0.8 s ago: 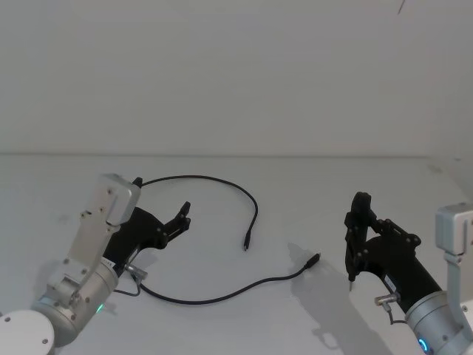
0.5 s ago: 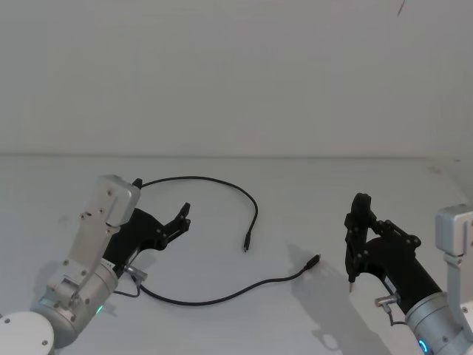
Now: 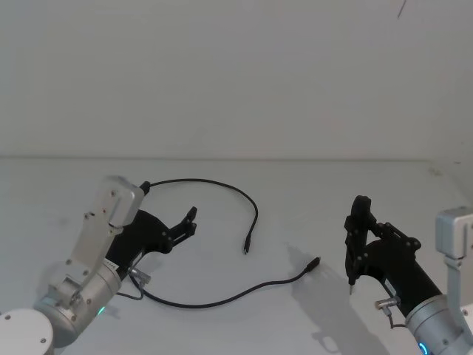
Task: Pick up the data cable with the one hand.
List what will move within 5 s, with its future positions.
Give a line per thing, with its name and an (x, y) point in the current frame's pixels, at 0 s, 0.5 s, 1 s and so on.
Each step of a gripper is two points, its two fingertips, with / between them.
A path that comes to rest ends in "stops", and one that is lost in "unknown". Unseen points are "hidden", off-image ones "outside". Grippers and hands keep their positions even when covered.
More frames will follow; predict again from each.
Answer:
robot's left gripper: (152, 182)/(197, 208) (183, 196)/(222, 227) (219, 224)/(250, 258) (243, 243)/(268, 279) (250, 251)/(273, 285) (258, 262)/(280, 296) (265, 268)/(280, 293) (267, 272)/(272, 280) (265, 271)/(266, 274) (268, 259)/(270, 262) (265, 268)/(266, 271)

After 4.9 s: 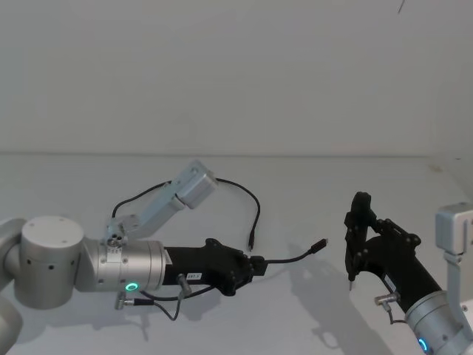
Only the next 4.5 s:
black data cable: (201, 237) (200, 242) (200, 247) stops
black electric screwdriver: (356, 240) (356, 229) (353, 218) (350, 210) (348, 209) (349, 210) (349, 211) (349, 209) (349, 207) (349, 205)
robot's left gripper: (266, 266)/(267, 269) (263, 273)/(264, 276) stops
robot's right gripper: (351, 216)/(365, 212) (353, 208)/(367, 205) (353, 186)/(368, 184) (351, 181)/(366, 180) (346, 179)/(360, 178) (347, 179)/(361, 179) (352, 180)/(365, 180) (350, 177)/(364, 178) (351, 174)/(364, 174) (353, 175)/(367, 176)

